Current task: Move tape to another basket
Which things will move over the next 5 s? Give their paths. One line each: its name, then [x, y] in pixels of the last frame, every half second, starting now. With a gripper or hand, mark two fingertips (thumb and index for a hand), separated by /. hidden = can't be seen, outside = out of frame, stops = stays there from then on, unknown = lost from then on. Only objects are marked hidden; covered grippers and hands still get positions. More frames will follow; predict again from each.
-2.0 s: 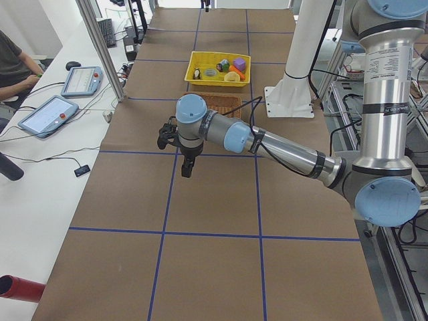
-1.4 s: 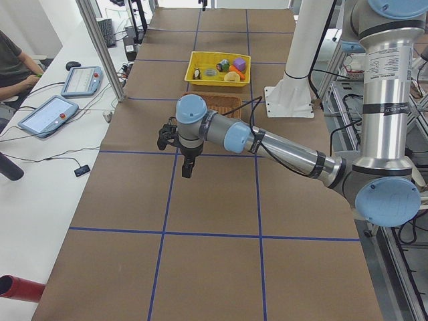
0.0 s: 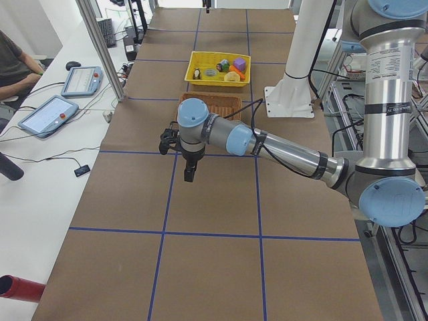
yellow tape roll: [211, 74] [211, 74] [211, 74] [211, 74] [211, 74] [211, 74] [211, 74] [211, 74] [209, 72] [208, 67] [210, 60]
black computer mouse: [73, 65] [73, 65] [73, 65] [73, 65] [73, 65] [73, 65] [66, 69] [59, 74] [56, 76] stops
green-handled reacher stick: hidden hidden hidden [71, 50] [77, 52] [83, 53] stops
hand on the left: [37, 74]/[41, 76] [36, 72]/[40, 74] [31, 67]/[36, 70] [30, 62]/[36, 66] [50, 62]/[57, 65] [69, 61]/[78, 64] [67, 65]/[74, 68] [60, 70]/[66, 73] [58, 72]/[62, 75] stops
hand on the right: [41, 73]/[45, 74] [41, 72]/[46, 72] [43, 68]/[47, 69] [44, 65]/[49, 66] [46, 63]/[51, 64] [48, 61]/[53, 61] [47, 60]/[53, 60] [47, 60]/[52, 60] [46, 60]/[52, 60] [48, 58]/[54, 58] [62, 50]/[68, 47]
robot's left gripper: [191, 179]/[196, 159] [191, 180]/[196, 160] [191, 180]/[196, 160] [191, 179]/[196, 158] [194, 174]/[199, 153] [196, 170]/[201, 149] [196, 168]/[201, 148] [196, 167]/[201, 147] [196, 167]/[201, 147] [196, 163]/[199, 143] [197, 132]/[197, 111]
robot's right gripper: [209, 16]/[205, 11] [209, 18]/[205, 15] [204, 33]/[204, 30] [209, 54]/[207, 50] [210, 66]/[206, 61] [207, 71]/[203, 66] [209, 73]/[205, 68] [210, 75]/[207, 70] [210, 74]/[209, 73] [207, 65]/[207, 64] [209, 59]/[209, 58]

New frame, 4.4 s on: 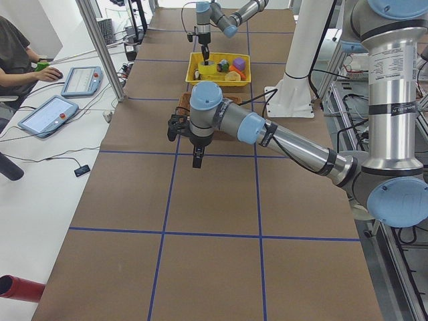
yellow tape roll: [207, 68] [210, 61] [212, 54] [214, 48] [215, 45] [224, 46] [230, 46] [230, 46] [229, 45] [231, 46] [223, 56]
hand on the left: [58, 72]/[62, 75] [57, 71]/[62, 75] [57, 71]/[62, 74] [57, 71]/[62, 74] [57, 71]/[62, 74] [57, 71]/[62, 74] [57, 71]/[62, 74] [57, 71]/[62, 75] [57, 72]/[62, 75] [57, 72]/[62, 75] [45, 68]/[49, 71]
hand on the right: [46, 60]/[52, 60] [60, 51]/[66, 49] [75, 42]/[80, 38] [89, 34]/[94, 28] [102, 25]/[109, 23] [96, 27]/[102, 25] [87, 33]/[92, 30] [67, 47]/[73, 45] [48, 61]/[53, 60] stops
robot's left gripper: [196, 165]/[200, 145] [197, 137]/[197, 116] [196, 100]/[197, 81] [199, 92]/[200, 74] [207, 75]/[204, 56] [220, 61]/[215, 45] [228, 51]/[224, 35] [231, 47]/[227, 34] [230, 41]/[228, 36] [229, 41]/[228, 37] [222, 52]/[222, 48]
robot's right gripper: [208, 67]/[207, 66] [208, 59]/[208, 59] [213, 55]/[213, 56] [215, 52]/[215, 54] [218, 50]/[218, 52] [227, 51]/[228, 54] [231, 53]/[233, 56] [231, 53]/[232, 56] [231, 53]/[233, 56] [227, 44]/[233, 56] [218, 38]/[223, 50]

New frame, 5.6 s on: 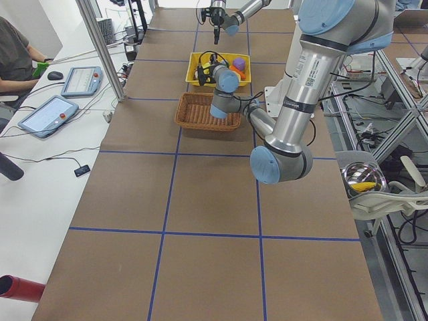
yellow tape roll: [211, 72] [209, 83] [208, 93] [211, 101] [214, 108] [213, 110] [210, 112] stops
robot's left gripper: [210, 70]/[210, 65] [207, 80]/[207, 76] [207, 89]/[206, 86] [212, 99]/[211, 95] [213, 104]/[212, 101] [210, 107]/[209, 104] [209, 110]/[208, 108] [209, 113]/[208, 108] [204, 111]/[202, 98] [186, 133]/[191, 119] [164, 177]/[175, 161]
robot's right gripper: [215, 35]/[215, 44] [206, 32]/[204, 35] [202, 27]/[198, 26] [202, 23]/[198, 19] [205, 20]/[201, 15] stops

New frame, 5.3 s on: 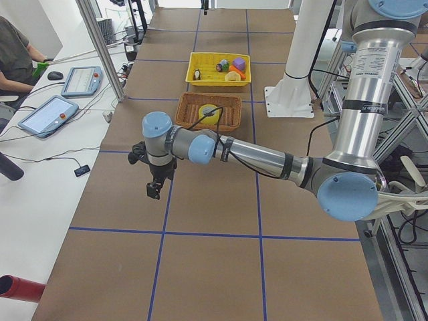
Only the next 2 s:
robot's left gripper: [157, 202]/[170, 184] [163, 207]/[171, 186] [173, 206]/[179, 184] [176, 204]/[182, 183] [176, 201]/[183, 180]

